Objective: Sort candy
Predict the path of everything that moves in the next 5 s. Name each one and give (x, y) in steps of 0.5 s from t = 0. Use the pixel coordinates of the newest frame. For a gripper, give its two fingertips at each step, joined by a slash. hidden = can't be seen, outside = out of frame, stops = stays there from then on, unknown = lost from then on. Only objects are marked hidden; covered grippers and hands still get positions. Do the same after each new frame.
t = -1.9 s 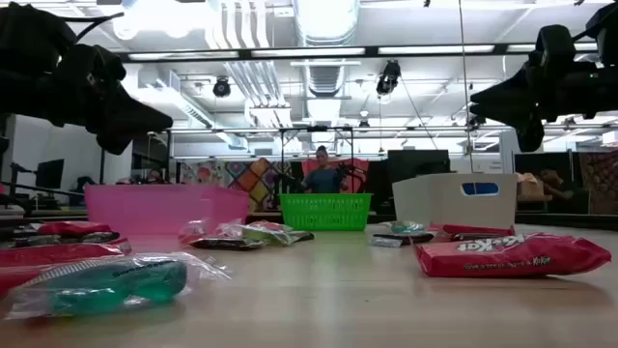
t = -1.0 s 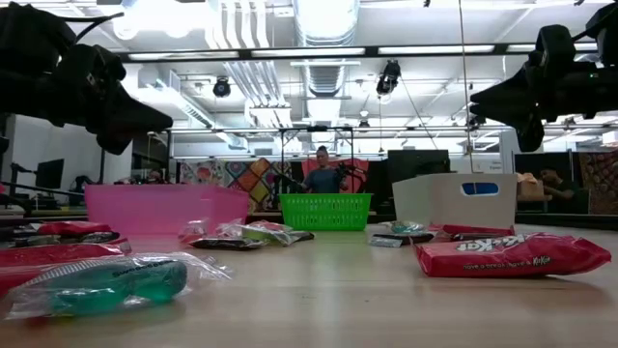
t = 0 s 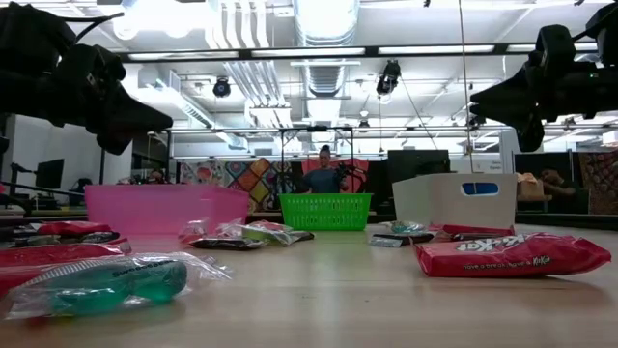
small red candy bar: (73, 229) (73, 229) (73, 229) (73, 229) (73, 229) (73, 229) (73, 229) (73, 229) (75, 229) (85, 221) (120, 180)
robot's left gripper: (171, 125)/(171, 125) (174, 112)/(174, 112) (168, 14)/(168, 14) (214, 49)/(214, 49) (133, 151)/(133, 151) (81, 175)/(81, 175) (66, 189)/(66, 189) (65, 216)/(78, 219) (76, 227)/(90, 233) (80, 223)/(81, 223) (132, 167)/(132, 167)
robot's right gripper: (470, 116)/(470, 123) (469, 114)/(470, 122) (467, 88)/(466, 98) (455, 79)/(454, 88) (446, 117)/(449, 123) (440, 128)/(444, 133) (436, 117)/(439, 124) (434, 107)/(437, 114) stops

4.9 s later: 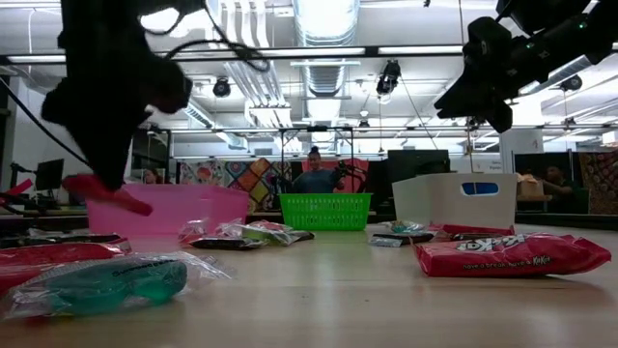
small red candy bar: (107, 194) (170, 125) (184, 159) hidden hidden hidden hidden hidden hidden hidden hidden
dark brown and silver candy bar: (402, 239) (402, 239) (402, 239) (402, 239) (402, 239) (402, 239) (402, 239) (402, 239) (396, 239) (388, 237) (393, 207)
robot's left gripper: (115, 184)/(115, 184) (174, 119)/(174, 119) (192, 156)/(192, 156) (188, 171)/(193, 173) (216, 153)/(223, 154) (251, 97)/(250, 93) (258, 83)/(258, 78) (232, 90)/(231, 87) (221, 90)/(220, 86) (227, 87)/(227, 83) (229, 86)/(229, 81)
robot's right gripper: (436, 108)/(438, 115) (436, 108)/(438, 115) (436, 108)/(438, 115) (436, 106)/(438, 113) (441, 97)/(442, 106) (459, 111)/(460, 123) (461, 125)/(453, 131) (426, 182)/(407, 178) (415, 238)/(393, 227) (406, 247)/(401, 245) (385, 197)/(385, 197)

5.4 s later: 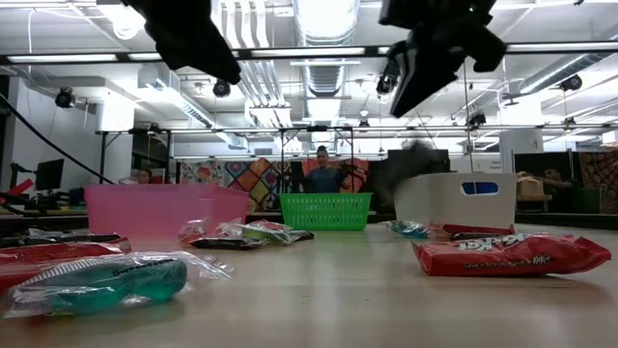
dark brown and silver candy bar: (403, 168) (462, 226) (462, 226) (462, 227) (467, 229) (471, 231) (475, 232) stops
teal candy in clear wrapper: (408, 229) (392, 230) stops
robot's left gripper: (237, 78)/(237, 73) (244, 72)/(245, 66) (246, 70)/(247, 63) stops
robot's right gripper: (397, 114)/(397, 114) (423, 122)/(423, 123) (496, 182)/(496, 182) (482, 207)/(482, 207) (475, 213)/(475, 213) (480, 221)/(480, 221) (485, 220)/(485, 220) (492, 207)/(492, 207) (474, 210)/(474, 210) (476, 217)/(477, 217) (479, 227)/(479, 227)

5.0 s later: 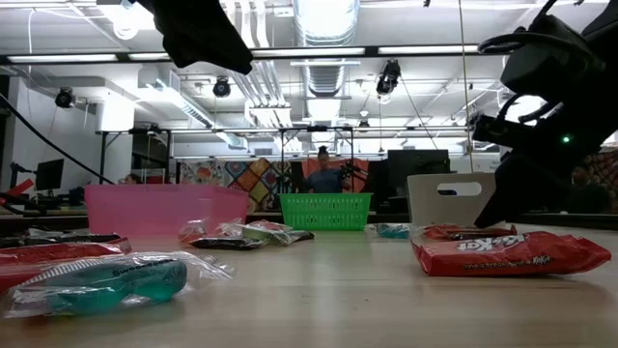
flat red candy bar: (479, 231) (491, 232) (502, 233) (502, 233) (504, 233) stops
robot's left gripper: (248, 68)/(249, 61) (248, 67)/(249, 61) (249, 67)/(249, 60) (254, 61)/(255, 53) (260, 53)/(260, 45) (260, 52)/(261, 44) (260, 52)/(261, 45) (260, 53)/(261, 45) (264, 68)/(265, 61) stops
robot's right gripper: (479, 227)/(479, 227) (494, 235)/(494, 235) (533, 221)/(533, 221) (498, 199)/(497, 199) (504, 222)/(501, 221) (499, 237)/(496, 234) (513, 241)/(509, 236) (513, 240)/(510, 236) (509, 230)/(504, 225) (517, 245)/(513, 239) (531, 259)/(527, 253)

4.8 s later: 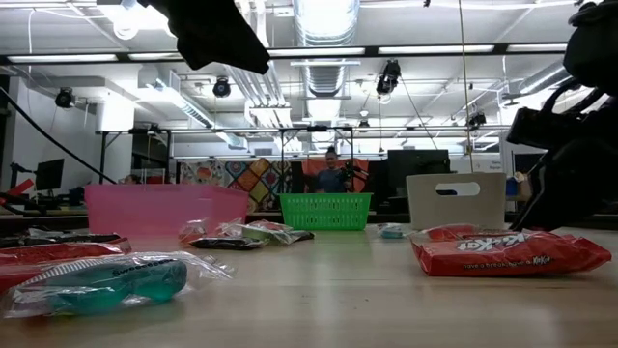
teal candy in clear wrapper: (391, 231) (391, 231) (391, 231) (391, 231) (391, 231) (391, 231) (391, 231) (367, 230) (357, 229) stops
red candy in clear wrapper: (443, 233) (443, 233) (441, 233) (441, 233) (441, 233) (441, 233) (441, 233) (420, 232) stops
robot's left gripper: (265, 67)/(266, 60) (265, 67)/(266, 60) (265, 67)/(266, 60) (265, 67)/(266, 60) (311, 39)/(313, 32) (401, 89)/(406, 85) (466, 163)/(473, 163) (451, 228)/(451, 228) (459, 209)/(459, 209) (473, 226)/(473, 226) (472, 240)/(472, 240)
robot's right gripper: (530, 257)/(525, 251) (532, 259)/(528, 254) (528, 254)/(528, 254) (502, 199)/(502, 199) (500, 175)/(500, 175) (518, 164)/(518, 164) (537, 171)/(537, 171) (535, 171)/(536, 171) (536, 172)/(536, 172) (528, 172)/(533, 179) (524, 207)/(532, 211)

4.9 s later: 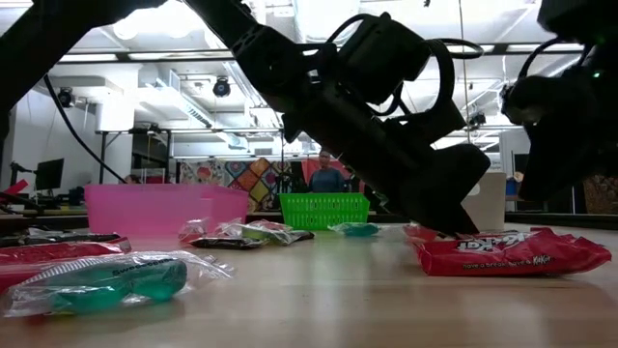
red candy in clear wrapper: (418, 233) (418, 233) (417, 233) (414, 233) (412, 233) (408, 233) (405, 233) (401, 233) stops
flat red candy bar: (514, 235) (512, 234) (510, 234) (505, 234) stops
robot's left gripper: (472, 239)/(472, 239) (467, 246)/(467, 246) (464, 251)/(464, 251) (457, 252)/(457, 252) (456, 252)/(456, 252) (456, 249)/(456, 249) (445, 233)/(445, 233) (442, 174)/(442, 174) (457, 160)/(457, 160) (460, 214)/(460, 214) (454, 234)/(454, 234)
robot's right gripper: (525, 200)/(533, 205) (522, 211)/(525, 212) (525, 210)/(520, 210) (518, 205)/(506, 203) (512, 219)/(489, 209) (519, 259)/(498, 248) (514, 258)/(513, 257) (491, 217)/(491, 217) (507, 198)/(507, 198) (515, 195)/(526, 207) (489, 208)/(511, 224)

